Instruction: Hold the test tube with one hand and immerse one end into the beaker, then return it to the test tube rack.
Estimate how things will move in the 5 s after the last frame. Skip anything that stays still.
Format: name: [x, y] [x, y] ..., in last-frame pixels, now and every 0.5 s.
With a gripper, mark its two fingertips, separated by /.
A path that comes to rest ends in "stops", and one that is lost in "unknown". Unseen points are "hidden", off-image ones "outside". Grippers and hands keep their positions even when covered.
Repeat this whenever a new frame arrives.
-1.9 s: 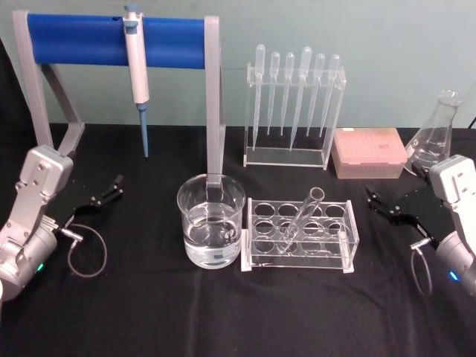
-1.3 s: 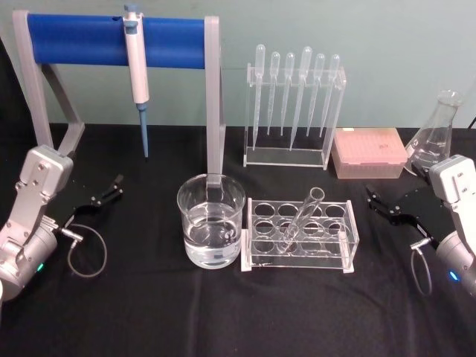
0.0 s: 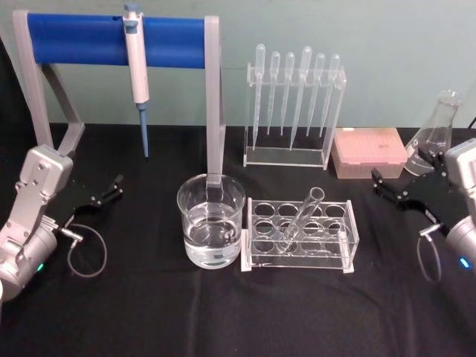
glass test tube: [300, 220] [300, 220] [300, 220] [300, 220] [300, 220] [300, 220] [301, 220] [302, 215] [303, 205] [305, 195] [307, 170]
robot's right gripper: [376, 176]/[419, 153] [373, 174]/[412, 148] [347, 207]/[373, 171] [317, 220]/[335, 179] [300, 225]/[316, 183] [287, 223]/[303, 182] [288, 218]/[301, 186] [294, 208]/[299, 195] [295, 206]/[299, 197] [295, 185]/[298, 175] [296, 150]/[299, 140]

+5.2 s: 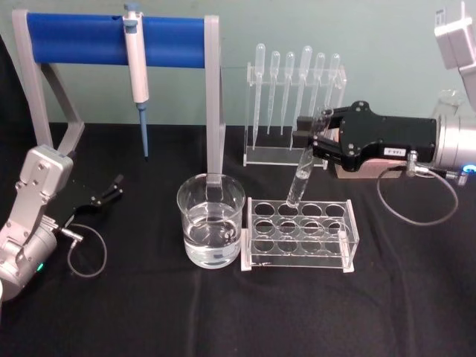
glass test tube: [309, 159] [308, 156] [308, 152] stops

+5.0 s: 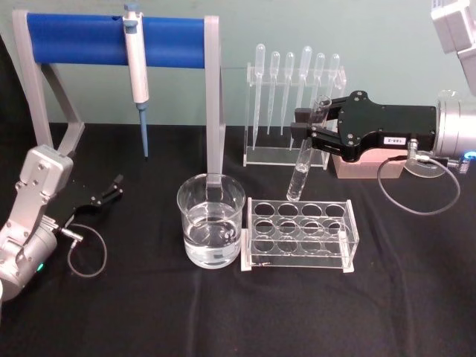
glass test tube: [308, 150] [308, 150] [308, 150] [308, 150] [302, 140] [278, 126] [240, 128] [222, 148] [219, 174] [216, 188] [215, 198]
robot's right gripper: [296, 133]/[299, 122] [296, 133]/[299, 122] [296, 133]/[299, 122] [296, 133]/[299, 122] [295, 132]/[298, 122] [260, 92]/[263, 81] [222, 106]/[224, 96] [208, 130]/[211, 120] [203, 161]/[206, 151] [201, 176]/[203, 166] [200, 188]/[202, 178]

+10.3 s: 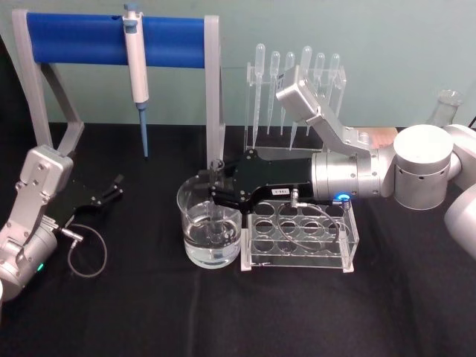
glass test tube: [216, 202] [216, 202] [216, 202] [216, 202] [216, 202] [216, 202] [216, 199] [217, 189] [219, 169] [227, 144] [265, 158]
robot's right gripper: [201, 193]/[203, 182] [201, 193]/[203, 182] [201, 193]/[203, 182] [201, 193]/[203, 182] [201, 193]/[203, 182] [201, 193]/[203, 182] [201, 193]/[203, 183] [201, 190]/[203, 180] [202, 156]/[205, 144] [209, 131]/[212, 118] [251, 143]/[255, 129]

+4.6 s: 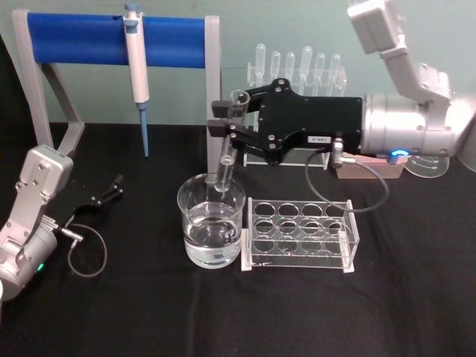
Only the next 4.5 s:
glass test tube: [231, 142] [274, 162] [302, 181] [307, 192] [304, 201] [300, 211] [298, 216] [299, 219] stops
robot's right gripper: [214, 130]/[217, 117] [262, 147]/[265, 133] [289, 173]/[293, 159] [294, 180]/[297, 168] [293, 189]/[296, 177] [287, 203]/[291, 191] [287, 209]/[291, 197] [290, 211]/[294, 200] [284, 215]/[294, 188] [309, 159]/[345, 113]

